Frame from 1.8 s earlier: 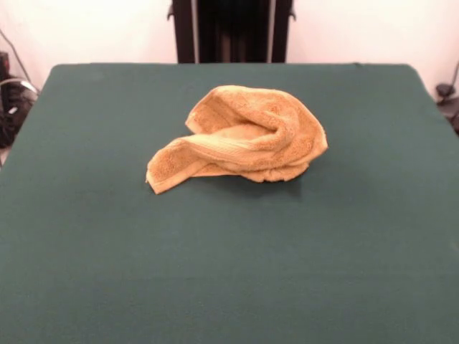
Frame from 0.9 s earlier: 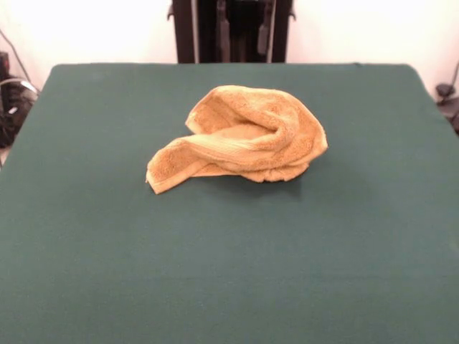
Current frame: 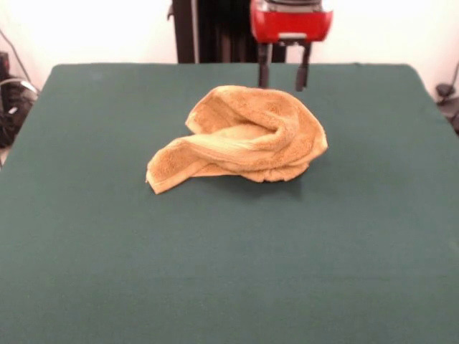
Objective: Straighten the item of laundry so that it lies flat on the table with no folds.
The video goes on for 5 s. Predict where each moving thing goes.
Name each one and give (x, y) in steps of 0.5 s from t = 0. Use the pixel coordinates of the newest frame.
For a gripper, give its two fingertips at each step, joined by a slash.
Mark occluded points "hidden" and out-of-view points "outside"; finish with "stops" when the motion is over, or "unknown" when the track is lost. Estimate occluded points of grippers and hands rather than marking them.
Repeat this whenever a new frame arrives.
gripper: (311, 88)/(283, 89) (323, 106)/(298, 107) (321, 109)/(297, 111) (325, 84)/(298, 86) (334, 80)/(304, 81) (345, 94)/(315, 96) (368, 115)/(338, 117) (369, 119)/(336, 120) (360, 121)/(328, 122) (353, 137)/(324, 138) (347, 147)/(321, 147)

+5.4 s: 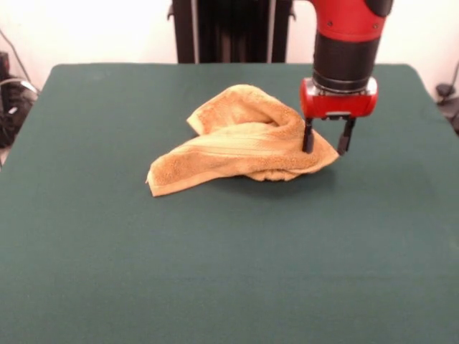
orange towel: (244, 141) (244, 140) (258, 141) (292, 144) (309, 141) (310, 141) (309, 141) stops
gripper: (346, 149)/(320, 149) (327, 146)/(327, 146) (345, 142)/(345, 142) (389, 129)/(389, 129) (400, 119)/(400, 119) (402, 119)/(402, 119) (402, 119)/(402, 119) (421, 119)/(393, 115) (418, 116)/(390, 111) (375, 107)/(345, 101) (360, 103)/(327, 97)

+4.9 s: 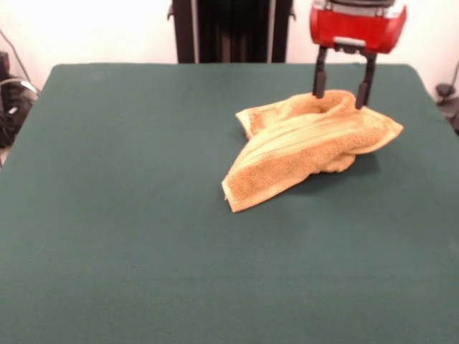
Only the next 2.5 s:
gripper: (363, 101)/(330, 95) (348, 121)/(314, 115) (351, 120)/(317, 113) (355, 107)/(323, 101) (298, 121)/(269, 113) (272, 133)/(245, 125)

